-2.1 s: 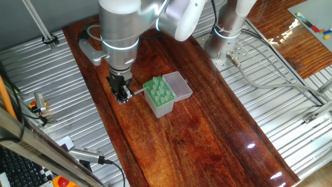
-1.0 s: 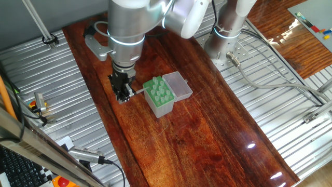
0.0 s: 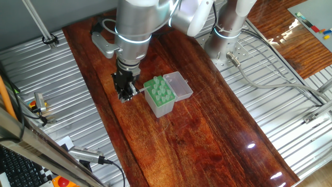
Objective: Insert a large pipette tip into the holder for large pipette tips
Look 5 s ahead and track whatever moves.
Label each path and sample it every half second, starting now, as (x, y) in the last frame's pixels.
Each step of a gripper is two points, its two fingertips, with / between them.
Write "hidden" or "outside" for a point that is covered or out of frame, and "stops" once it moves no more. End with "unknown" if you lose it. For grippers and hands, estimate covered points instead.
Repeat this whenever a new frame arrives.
large translucent pipette tip: (137, 92) (137, 92) (137, 92) (136, 92) (136, 92) (136, 92) (134, 105) (127, 108) (119, 107) stops
gripper: (123, 100)/(122, 99) (123, 100)/(122, 99) (123, 101)/(122, 99) (123, 101)/(122, 99) (123, 101)/(122, 99) (123, 101)/(122, 99) (123, 101)/(122, 99) (124, 102)/(121, 99) (118, 105)/(115, 102) (114, 106)/(112, 105) (112, 106)/(112, 106)

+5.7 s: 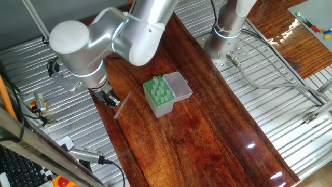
large translucent pipette tip: (121, 106) (122, 107) (122, 107) (122, 106) (122, 106) (122, 106) (123, 105) (127, 104) (131, 103) (134, 103) (134, 103)
gripper: (113, 105)/(113, 105) (113, 105)/(113, 105) (114, 110)/(113, 109) (118, 114)/(115, 112) (118, 116)/(114, 114) (119, 117)/(115, 116) (117, 117)/(115, 116) (118, 114)/(116, 113) (120, 114)/(119, 113) (124, 113)/(123, 111) (125, 113)/(123, 111)

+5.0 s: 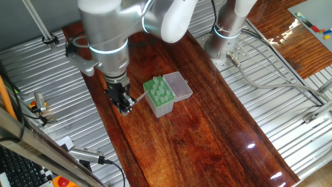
large translucent pipette tip: (134, 103) (136, 105) (140, 109) (141, 111) (141, 111) (141, 112) (142, 111) (144, 111) (144, 111) (146, 111) (148, 109)
gripper: (124, 113)/(123, 112) (126, 114)/(124, 113) (129, 120)/(127, 118) (130, 120)/(128, 119) (130, 121)/(128, 119) (130, 121)/(128, 120) (130, 122)/(128, 120) (132, 121)/(130, 119) (132, 121)/(131, 120) (134, 120)/(132, 119) (137, 119)/(135, 118)

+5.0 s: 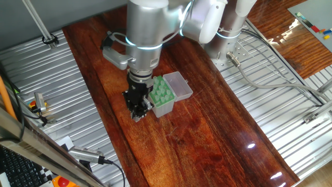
gripper: (137, 119)/(135, 118) (138, 119)/(136, 117) (139, 119)/(135, 117) (142, 122)/(131, 114) (141, 125)/(129, 116) (139, 131)/(128, 122) (140, 129)/(128, 120) (140, 128)/(129, 119) stops

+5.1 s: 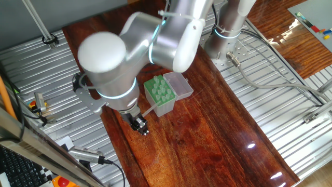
gripper: (142, 131)/(132, 121) (147, 127)/(136, 117) (148, 126)/(136, 116) (147, 126)/(136, 117) (146, 125)/(137, 118) (145, 124)/(137, 118) (144, 124)/(136, 118) (140, 125)/(131, 119) (142, 125)/(134, 119) stops

